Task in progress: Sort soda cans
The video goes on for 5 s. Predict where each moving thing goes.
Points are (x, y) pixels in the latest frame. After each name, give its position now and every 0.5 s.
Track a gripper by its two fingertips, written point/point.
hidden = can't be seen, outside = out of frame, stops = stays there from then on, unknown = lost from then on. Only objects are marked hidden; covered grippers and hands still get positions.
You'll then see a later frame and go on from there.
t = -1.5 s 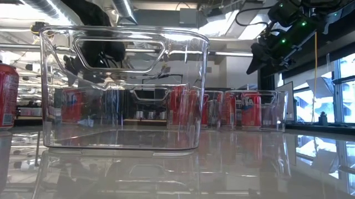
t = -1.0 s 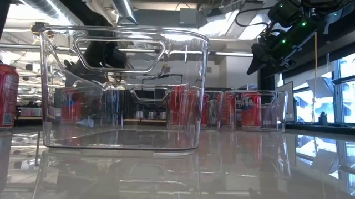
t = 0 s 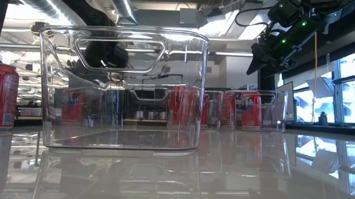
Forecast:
orange Fanta can: (73, 105) (73, 105) (73, 105) (73, 105) (73, 105) (73, 105) (73, 105) (74, 104) (95, 83) (138, 52) (177, 34)
robot's left gripper: (71, 90)/(75, 97) (75, 81)/(78, 88) (89, 84)/(90, 90) (95, 86)/(96, 95) (95, 90)/(96, 99) (80, 94)/(79, 102) (72, 93)/(69, 99) (71, 93)/(68, 97) (90, 71)/(89, 76) (125, 46)/(126, 44) (167, 33)/(169, 26)
robot's right gripper: (248, 73)/(262, 77) (248, 73)/(262, 77) (249, 75)/(264, 78) (250, 76)/(264, 79) (250, 76)/(264, 80) (252, 87)/(266, 90) (251, 87)/(265, 90) (251, 87)/(265, 90) (249, 85)/(262, 90) (238, 51)/(245, 65) (230, 12)/(230, 27)

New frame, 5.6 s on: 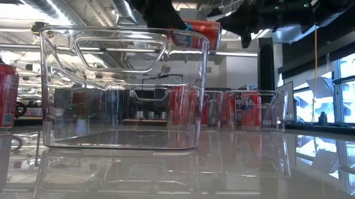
orange Fanta can: (196, 34) (194, 39) (199, 36) (211, 44) (224, 54) (230, 76) (236, 95) (240, 107) (245, 107) (248, 107) (248, 107)
robot's left gripper: (181, 37)/(185, 28) (184, 32)/(189, 23) (192, 28)/(197, 18) (201, 34)/(207, 24) (213, 47)/(223, 39) (222, 66)/(232, 62) (229, 81)/(238, 77) (231, 96)/(241, 93) (238, 92)/(249, 88) (217, 61)/(226, 58) (155, 18)/(160, 8)
robot's right gripper: (215, 24)/(215, 25) (212, 41)/(212, 41) (212, 42)/(212, 42) (234, 34)/(234, 34) (249, 30)/(249, 30) (258, 45)/(258, 45) (258, 49)/(258, 49) (256, 54)/(256, 54) (254, 58)/(254, 58) (253, 57)/(253, 57) (250, 57)/(250, 57)

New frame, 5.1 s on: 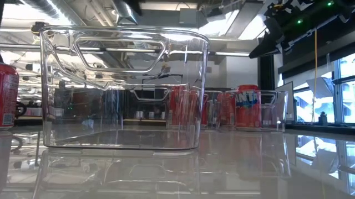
orange Fanta can: (3, 97) (3, 97) (3, 97) (3, 97) (3, 97) (4, 97) (8, 91) (14, 80) (110, 15) (149, 23) (155, 24)
robot's left gripper: (142, 15)/(144, 4) (94, 5)/outside (49, 33)/(54, 21) (24, 51)/(33, 45) (7, 66)/(1, 62) outside (3, 81)/outside (19, 66)/(12, 60) (102, 17)/outside (140, 20)/(142, 7) (145, 20)/(149, 8)
robot's right gripper: (250, 57)/(250, 57) (250, 57)/(250, 57) (250, 57)/(250, 57) (250, 57)/(250, 57) (249, 59)/(249, 59) (247, 67)/(247, 67) (247, 67)/(247, 67) (247, 67)/(247, 67) (241, 59)/(241, 59) (227, 67)/(227, 67) (198, 84)/(198, 84)

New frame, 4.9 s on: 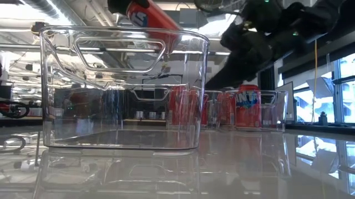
orange Fanta can: (154, 24) (158, 23) (176, 32) (203, 67) (217, 81) (222, 86) (226, 97) (229, 102) (231, 103) stops
robot's left gripper: (145, 21)/(148, 8) (147, 19)/(151, 6) (164, 29)/(169, 18) (194, 52)/(201, 44) (207, 67)/(214, 59) (216, 72)/(223, 64) (223, 88)/(230, 82) (225, 88)/(234, 82) (224, 70)/(233, 59) (189, 41)/(193, 32) (180, 66)/(181, 63)
robot's right gripper: (206, 86)/(206, 86) (173, 82)/(173, 82) (230, 45)/(230, 45) (248, 53)/(248, 55) (246, 83)/(245, 88) (240, 101)/(239, 105) (253, 113)/(252, 116) (253, 104)/(253, 108) (246, 76)/(247, 84) (231, 43)/(235, 63) (228, 54)/(229, 69)

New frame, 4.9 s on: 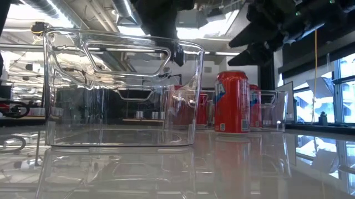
orange Fanta can: (232, 103) (232, 103) (231, 103) (232, 56) (239, 55) (236, 72) (234, 90) (231, 107) stops
robot's left gripper: (181, 64)/(182, 60) (180, 66)/(181, 63) (180, 66)/(181, 62) (179, 67)/(180, 63) (177, 68)/(178, 64) stops
robot's right gripper: (229, 47)/(229, 65) (224, 72)/(226, 84) (222, 84)/(225, 91) (225, 37)/(229, 47) (231, 42)/(240, 45) (224, 74)/(234, 75) (225, 89)/(236, 92) (222, 94)/(234, 97) stops

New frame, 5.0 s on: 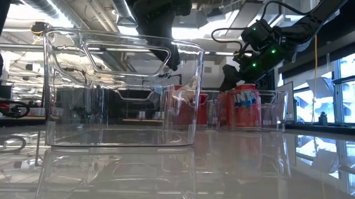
empty clear plastic bin: (122, 90) (122, 90) (122, 90) (115, 93) (109, 98) (107, 103) (114, 105) (119, 106) (122, 107) (126, 107) (131, 107)
robot's left gripper: (175, 69)/(177, 65) (165, 67)/(166, 64) (132, 73)/(123, 52) (130, 108)/(128, 99) (130, 108)/(135, 109) (133, 106)/(140, 109) (144, 99)/(156, 100) (144, 98)/(157, 100) (101, 79)/(111, 87) (82, 87)/(91, 96) (91, 97)/(102, 100)
robot's right gripper: (221, 96)/(235, 99) (227, 69)/(240, 73) (231, 62)/(242, 71) (230, 71)/(241, 77) (229, 73)/(241, 80) (229, 73)/(241, 80) (229, 73)/(241, 80) (229, 78)/(241, 83) stops

